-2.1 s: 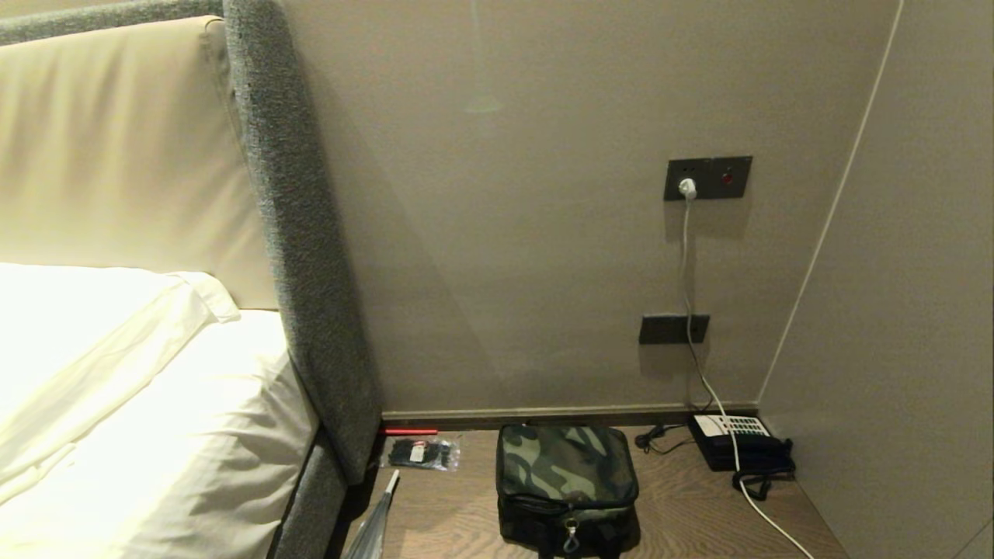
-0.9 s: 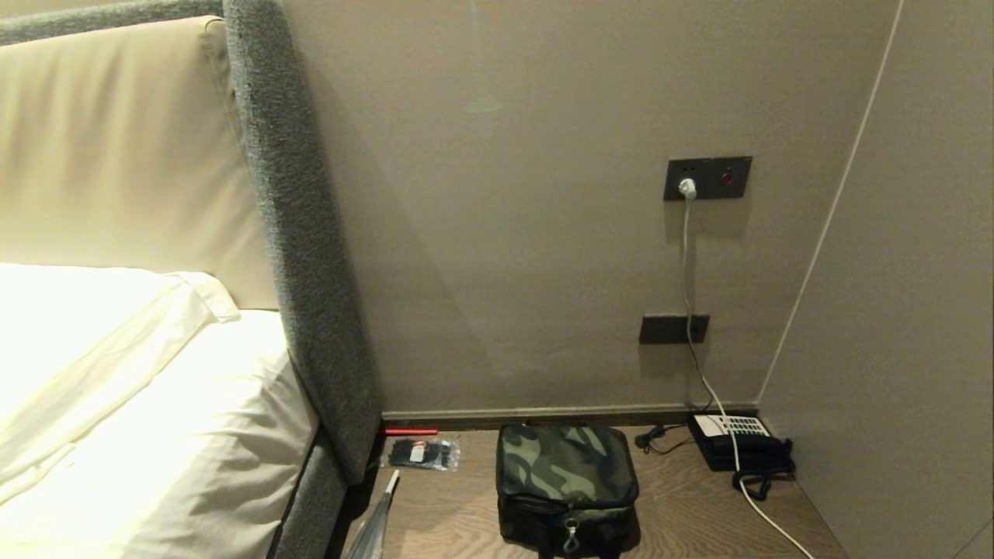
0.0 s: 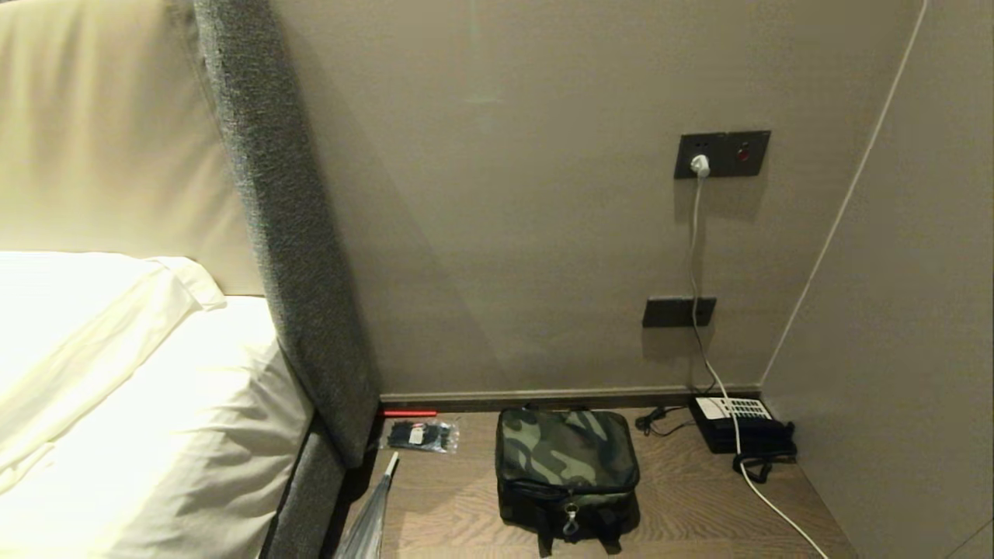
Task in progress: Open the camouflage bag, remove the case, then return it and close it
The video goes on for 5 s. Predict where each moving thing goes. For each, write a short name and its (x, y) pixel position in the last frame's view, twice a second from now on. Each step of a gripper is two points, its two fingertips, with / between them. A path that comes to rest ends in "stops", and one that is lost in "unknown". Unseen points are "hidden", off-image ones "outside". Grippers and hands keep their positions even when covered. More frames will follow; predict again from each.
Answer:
camouflage bag: (567, 471) (567, 448) (569, 424) (571, 403) (574, 381) (577, 360) (582, 339) (588, 319) (593, 298) (599, 286) (603, 278)

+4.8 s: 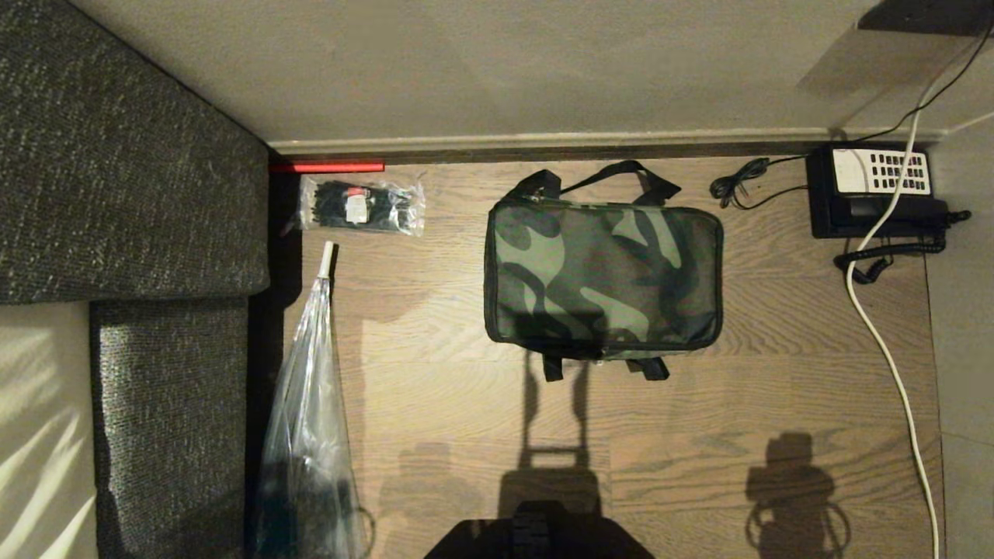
robot's right gripper: outside outside outside (768, 419)/(769, 419) (617, 407)/(635, 410) (566, 377)/(606, 372) (559, 386)/(607, 374) (558, 371)/(609, 361) (555, 366)/(606, 360) (569, 366)/(592, 363) (585, 365)/(587, 365)

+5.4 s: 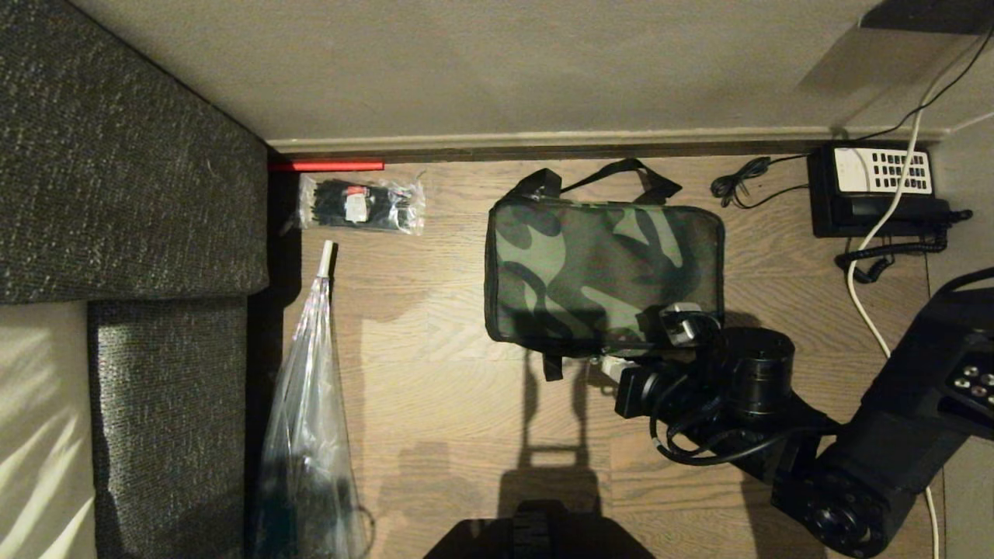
robot's right gripper: (592, 366)/(593, 366) (573, 387)/(600, 377) (555, 368)/(597, 358) (558, 356)/(589, 351) (574, 355)/(575, 355) (583, 362)/(584, 362) (598, 368)/(599, 368) (611, 365)/(612, 364) (623, 365)/(624, 365) (646, 361)/(648, 360) (660, 358)/(661, 357)

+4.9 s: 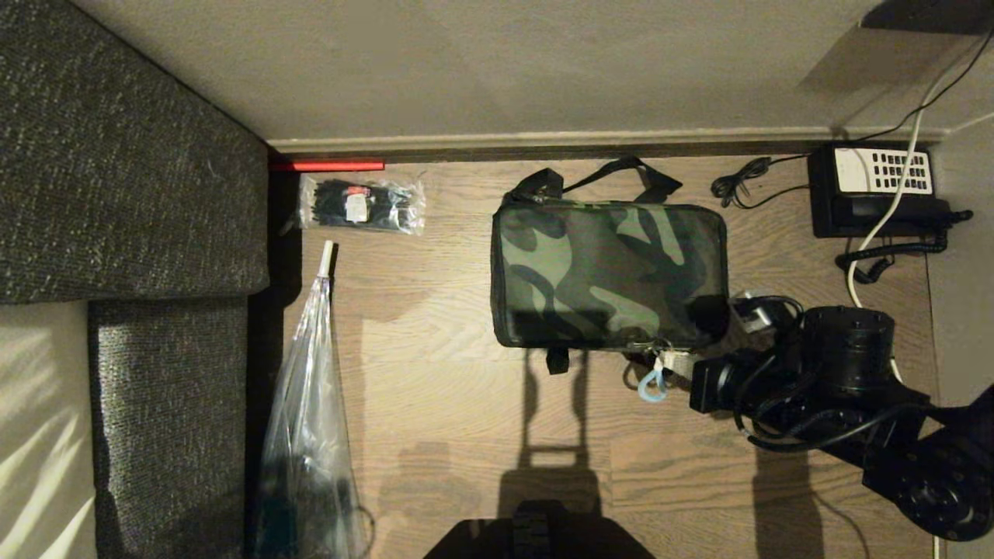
robot's right gripper: (657, 359)/(658, 359) (672, 361)/(673, 361) (702, 358)/(703, 357) (729, 356)/(730, 356) (751, 358)/(752, 358) (750, 341)/(751, 341) (743, 328)/(744, 327) (752, 317)/(753, 316) (753, 295)/(754, 295) (746, 279)/(747, 279) (736, 277)/(737, 277)

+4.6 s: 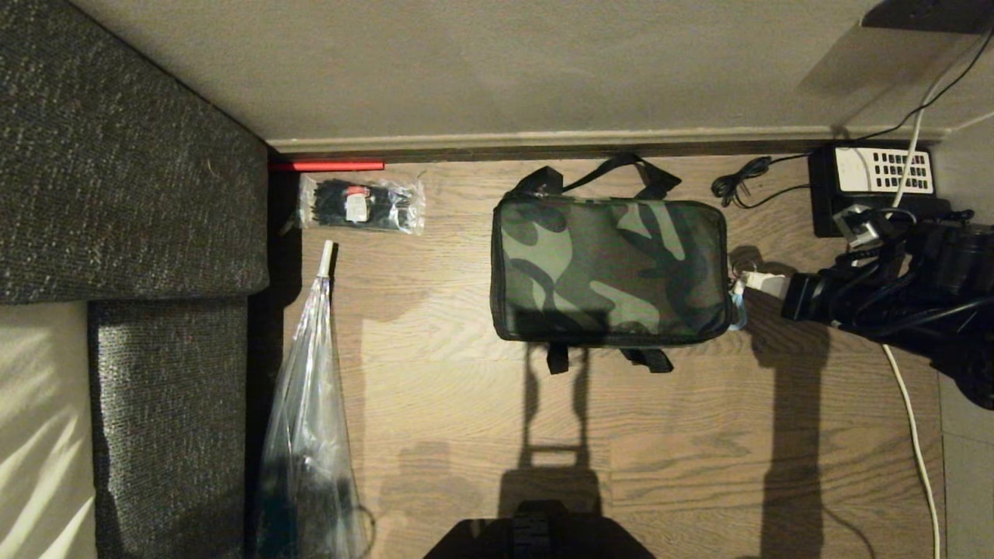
robot's right gripper: (742, 277)/(743, 277) (736, 274)/(737, 274) (735, 257)/(736, 257) (732, 243)/(733, 243) (734, 233)/(734, 233) (726, 301)/(726, 301) (713, 320)/(731, 306) (699, 320)/(727, 294) (707, 328)/(740, 308) (723, 284)/(750, 316) (727, 259)/(744, 318)

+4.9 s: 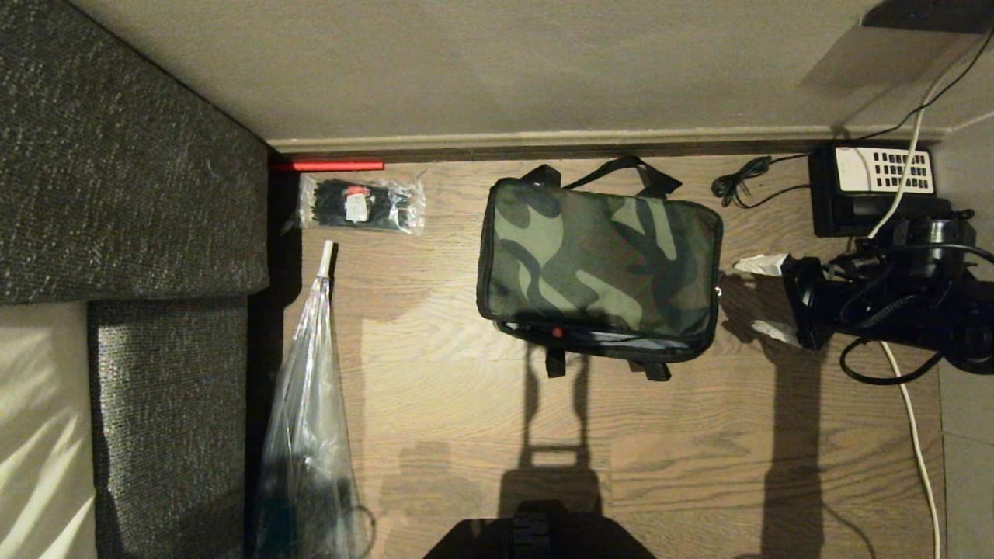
robot's right gripper: (730, 265)/(749, 321) (692, 250)/(713, 308) (699, 249)/(719, 310) (716, 230)/(720, 298) (702, 234)/(704, 306) (698, 251)/(703, 321) (694, 255)/(699, 318) (693, 275)/(693, 283) (703, 269)/(703, 270) (715, 257)/(716, 258) (714, 236)/(714, 238)

